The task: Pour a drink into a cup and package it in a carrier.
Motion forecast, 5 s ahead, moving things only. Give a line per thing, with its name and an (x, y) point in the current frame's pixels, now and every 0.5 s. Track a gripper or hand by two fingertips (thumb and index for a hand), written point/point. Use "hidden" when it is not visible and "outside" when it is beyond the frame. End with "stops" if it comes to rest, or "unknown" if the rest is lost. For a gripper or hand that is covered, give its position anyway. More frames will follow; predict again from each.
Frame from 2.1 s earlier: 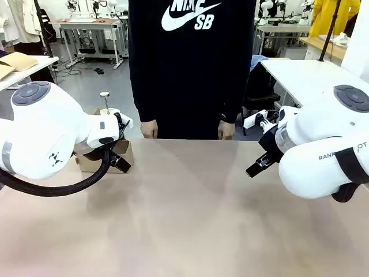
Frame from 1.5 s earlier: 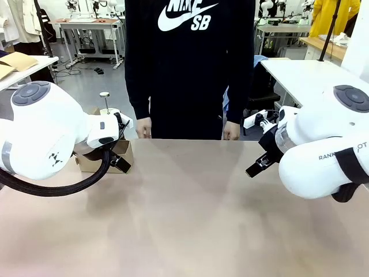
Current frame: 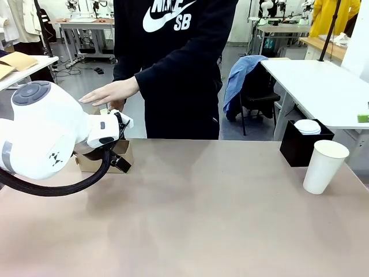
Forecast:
glass French press: (112, 128) (112, 128) (112, 128) (112, 128) (112, 128) (114, 125) (124, 91) (138, 66) (153, 53) (138, 65) (142, 70)
white paper cup: (324, 167) (324, 167) (324, 167) (324, 167) (324, 167) (324, 167) (323, 167) (322, 167) (322, 167) (322, 167) (318, 147)
hand on the left: (111, 113)/(116, 118) (112, 114)/(116, 119) (112, 114)/(116, 119) outside outside (119, 107)/(125, 114) (127, 73)/(130, 80) (137, 46)/(138, 53) (146, 35)/(142, 42) (131, 44)/(126, 53) (135, 50)/(130, 58)
hand on the right: (95, 96)/(79, 101) (98, 104)/(84, 107) (101, 104)/(90, 109) (102, 99)/(96, 107) (101, 100)/(97, 109) (108, 93)/(96, 103) (119, 60)/(104, 68) (135, 34)/(121, 38) (153, 21)/(140, 21) (139, 32)/(126, 33) (141, 38)/(127, 39)
robot's right gripper: outside/(361, 118) outside/(368, 135) outside/(366, 138) (368, 149)/(368, 160) (359, 162)/(361, 173) (344, 158)/(344, 170) (331, 160)/(331, 172) (319, 161)/(320, 173) (314, 161)/(314, 172) (313, 162)/(313, 171) (310, 140)/(307, 149)

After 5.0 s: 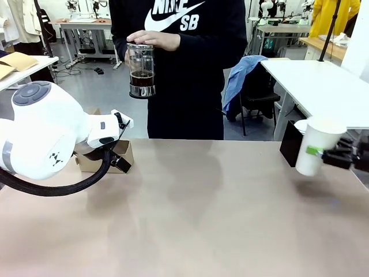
glass French press: (142, 70) (156, 66) (170, 69) (186, 73) (206, 84) (214, 96) (214, 98) (217, 96) stops
white paper cup: (318, 147) (250, 115) (235, 125) (235, 127) stops
hand on the left: (135, 50)/(130, 58) (149, 46)/(145, 54) (163, 48)/(159, 57) (178, 50)/(174, 61) (200, 64)/(196, 73) (219, 76)/(212, 81) (223, 77)/(217, 82) (227, 75)/(223, 81) (231, 75)/(228, 81) (236, 73)/(233, 80) (232, 74)/(229, 81)
hand on the right: (141, 38)/(127, 39) (159, 33)/(146, 35) (169, 30)/(164, 37) (182, 37)/(184, 42) (201, 50)/(213, 57) (214, 69)/(232, 79) (217, 70)/(235, 84) (221, 72)/(240, 85) (225, 73)/(243, 87) (229, 75)/(245, 88) (224, 74)/(237, 86)
robot's right gripper: (310, 140)/(307, 149) (245, 111)/(238, 117) (232, 123)/(224, 127) stops

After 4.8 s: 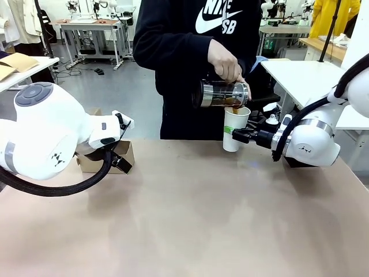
glass French press: (223, 94) (214, 97) (205, 100) (178, 106) (125, 116) (109, 124) (105, 128) stops
hand on the left: (240, 73)/(236, 79) (220, 76)/(217, 85) (201, 80)/(198, 90) (172, 87)/(171, 97) (128, 99)/(131, 107) (112, 104)/(117, 111) (117, 113)/(121, 119) (143, 129)/(142, 134) (171, 137)/(168, 142) (202, 132)/(202, 139) (225, 119)/(223, 143)
hand on the right: (231, 76)/(246, 88) (214, 71)/(225, 83) (197, 67)/(204, 79) (170, 70)/(171, 80) (127, 82)/(120, 92) (122, 91)/(115, 101) (152, 99)/(151, 108) (221, 105)/(230, 113) (274, 109)/(287, 115) (303, 106)/(310, 115) (237, 96)/(243, 106)

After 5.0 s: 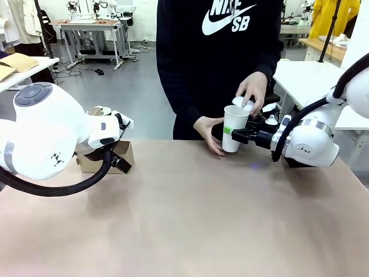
glass French press: (105, 128) (105, 128) (105, 128) (105, 128) (105, 128) (105, 128) (105, 128) (105, 128) (105, 128) (114, 124) (208, 117)
white paper cup: (235, 128) (235, 128) (234, 129) (234, 130) (234, 129) (234, 129) (234, 129) (235, 127) (237, 121) (244, 98) (270, 59)
white plastic lid: (244, 104) (238, 109) (238, 111) (237, 113) (237, 111) (236, 111) (237, 111) (237, 109) (240, 102) (247, 76) (277, 27)
hand on the left: (225, 119)/(223, 143) (225, 118)/(224, 141) (225, 119)/(225, 141) (225, 119)/(225, 140) (225, 119)/(224, 139) (218, 120)/(218, 138) (182, 128)/(183, 135) (137, 130)/(138, 135) (118, 115)/(121, 122) (115, 103)/(119, 111) (198, 99)/(198, 108)
hand on the right: (237, 96)/(243, 106) (227, 104)/(237, 113) (226, 106)/(236, 115) (225, 109)/(234, 117) (222, 109)/(238, 116) (226, 109)/(243, 116) (249, 109)/(252, 118) outside outside (235, 128)/(236, 133) (239, 115)/(239, 121)
robot's right gripper: (232, 124)/(224, 129) (232, 124)/(224, 129) (233, 125)/(224, 130) (232, 126)/(224, 131) (232, 126)/(224, 131) (232, 125)/(224, 130) (232, 125)/(224, 130) (232, 125)/(224, 130) (232, 125)/(224, 130) (242, 92)/(234, 97) (267, 52)/(261, 55)

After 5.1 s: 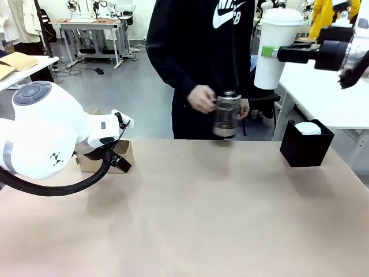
glass French press: (227, 115) (273, 103) (277, 80) (285, 71) (293, 62) (300, 59) (308, 61) (321, 63) (334, 66) stops
hand on the left: (215, 98)/(214, 108) (266, 97)/(263, 103) outside outside outside outside (298, 61)/(296, 67) (311, 63)/(309, 70) (323, 66)/(322, 73) (326, 68)/(323, 74) (324, 74)/(322, 80)
robot's left gripper: (131, 172)/(112, 159) (131, 172)/(112, 159) (131, 172)/(112, 159) (131, 172)/(112, 159) (126, 142)/(102, 132) (106, 104)/(77, 99) (113, 113)/(86, 111) (104, 119)/(98, 118) (103, 118)/(98, 117) (102, 120)/(101, 120) (103, 111)/(102, 111)

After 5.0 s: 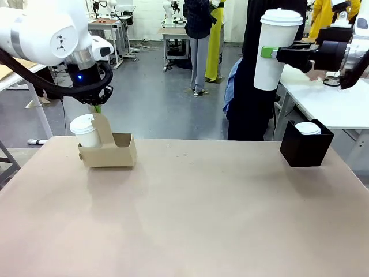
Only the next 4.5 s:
white paper cup: (275, 51) (275, 51) (275, 51) (275, 51) (274, 53) (267, 62) (261, 71) (254, 87) (240, 113) (246, 109)
white plastic lid: (281, 17) (281, 17) (281, 17) (281, 17) (280, 19) (273, 29) (266, 38) (258, 55) (247, 85) (253, 80)
brown cardboard cup carrier: (107, 143) (145, 149) (176, 160) (178, 184) (179, 194) (180, 193) stops
white lidded paper cup: (89, 137) (125, 143) (155, 152) (159, 175) (162, 185) (163, 183) (164, 181) stops
hand on the left: (324, 74)/(322, 80) (299, 86)/(297, 91) (278, 95)/(276, 100) (276, 96)/(272, 99) (273, 97)/(269, 100) (260, 93)/(258, 97) (248, 89)/(246, 93) (236, 84)/(234, 88) (216, 83)/(213, 87) (184, 84)/(183, 88)
hand on the right: outside outside outside outside outside outside outside outside (254, 81)/(256, 87) (228, 83)/(228, 88)
robot's left gripper: (103, 111)/(102, 111) (134, 95)/(133, 95) (175, 121)/(174, 121) (181, 149)/(180, 149) (190, 165)/(189, 164) (194, 162)/(185, 161) (205, 145)/(178, 142) (172, 133)/(148, 124) (148, 139)/(130, 124) (148, 139)/(130, 124)
robot's right gripper: (268, 48)/(262, 51) (268, 48)/(262, 50) (268, 48)/(262, 51) (268, 48)/(262, 51) (268, 48)/(262, 51) (268, 48)/(262, 51) (266, 51)/(260, 53) (243, 81)/(248, 87) (225, 106)/(239, 119) (230, 104)/(243, 116)

